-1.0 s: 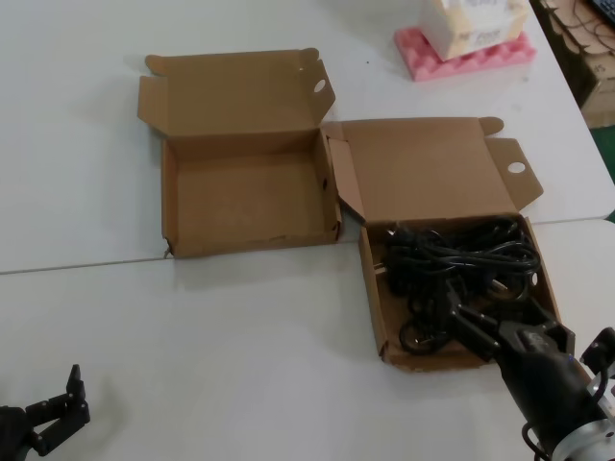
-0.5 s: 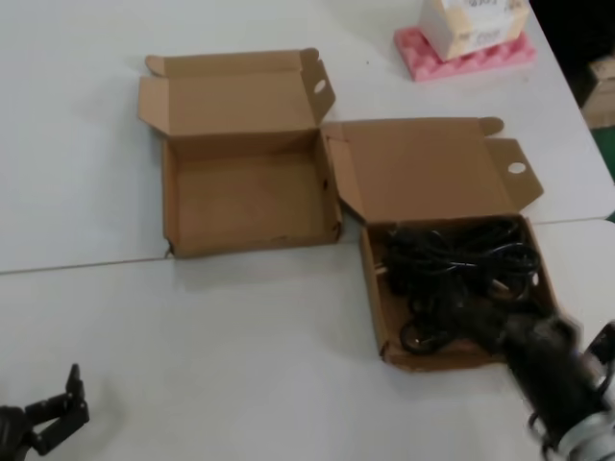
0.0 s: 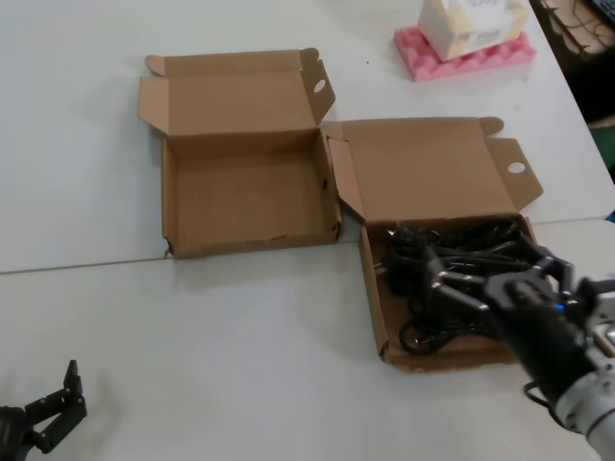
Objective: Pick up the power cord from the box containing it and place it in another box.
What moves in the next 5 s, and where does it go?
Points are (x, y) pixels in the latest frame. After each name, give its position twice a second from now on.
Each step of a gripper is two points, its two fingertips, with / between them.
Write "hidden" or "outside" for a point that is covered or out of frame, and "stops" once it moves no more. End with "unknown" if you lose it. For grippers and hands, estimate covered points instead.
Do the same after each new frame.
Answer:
black bundled power cord: (463, 257) (463, 257) (463, 257) (462, 255) (461, 237) (459, 199) (314, 139) (263, 161) (249, 187) (246, 196) (246, 196)
robot's left gripper: outside/(103, 346) (17, 341)/(91, 339) (38, 335)/(76, 334) (50, 333)/(65, 333) stops
robot's right gripper: (432, 254)/(524, 239) (382, 297)/(459, 239) (399, 291)/(462, 237) (415, 279)/(458, 240) (436, 248)/(453, 232) (439, 198)/(448, 191) (292, 139)/(298, 129) (228, 162)/(231, 152) (228, 176)/(234, 161) (247, 119)/(275, 82) outside

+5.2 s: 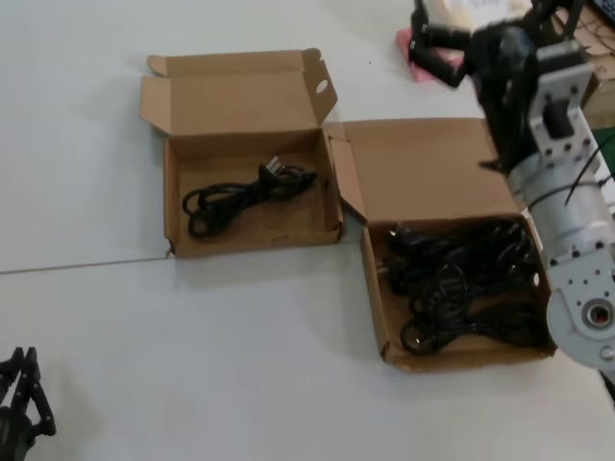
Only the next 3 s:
robot's left gripper: (51, 333)/(64, 333) (43, 334)/(71, 333) (28, 337)/(84, 336) (21, 339)/(89, 338) (4, 346)/(101, 344) outside/(106, 348) outside/(106, 348)
robot's right gripper: outside (416, 75)/(524, 53) (418, 141)/(517, 132) (428, 202)/(519, 202) (445, 258)/(530, 268) (458, 289)/(541, 303) (458, 289)/(541, 303)

